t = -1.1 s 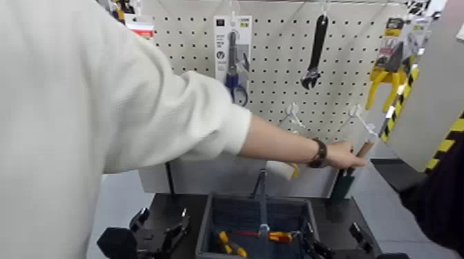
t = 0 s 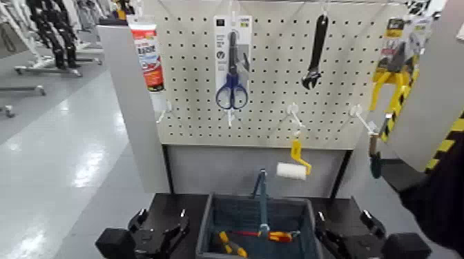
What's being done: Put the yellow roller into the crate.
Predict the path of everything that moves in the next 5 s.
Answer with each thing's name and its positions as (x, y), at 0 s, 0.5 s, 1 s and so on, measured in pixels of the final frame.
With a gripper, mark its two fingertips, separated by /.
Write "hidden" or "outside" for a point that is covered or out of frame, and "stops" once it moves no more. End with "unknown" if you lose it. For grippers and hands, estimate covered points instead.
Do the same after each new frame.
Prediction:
yellow paint roller: (294, 161) (293, 161) (288, 161) (294, 161) (288, 160) (287, 160) (291, 161) (292, 161) (293, 160) (293, 164) (295, 174)
green trowel with wooden handle: (375, 157) (363, 166) (358, 166) (360, 167) (349, 172) (348, 172) (355, 170) (354, 170) (351, 170) (354, 169) (358, 167)
robot's right gripper: (318, 219)/(363, 216) (313, 197)/(350, 185) (309, 182)/(342, 167) (300, 171)/(329, 154) (293, 169)/(319, 151) (288, 162)/(309, 147) (290, 152)/(296, 148) (292, 150)/(293, 149) (295, 150)/(295, 150) (295, 148)/(295, 147) (300, 160)/(300, 159)

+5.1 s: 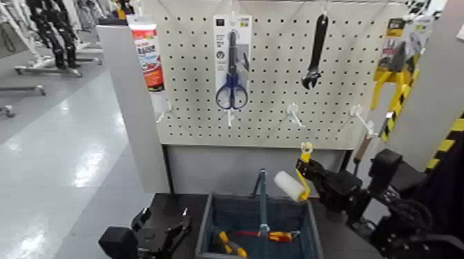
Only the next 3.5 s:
yellow paint roller: (296, 176) (289, 196) (276, 212) (263, 231) (257, 252) (255, 257) stops
robot's right gripper: (300, 164)/(301, 164) (294, 183)/(295, 183) (279, 199)/(280, 198) (271, 206)/(277, 204) (279, 207)/(300, 200) (291, 211)/(321, 202) (298, 218)/(333, 213) (305, 230)/(346, 226)

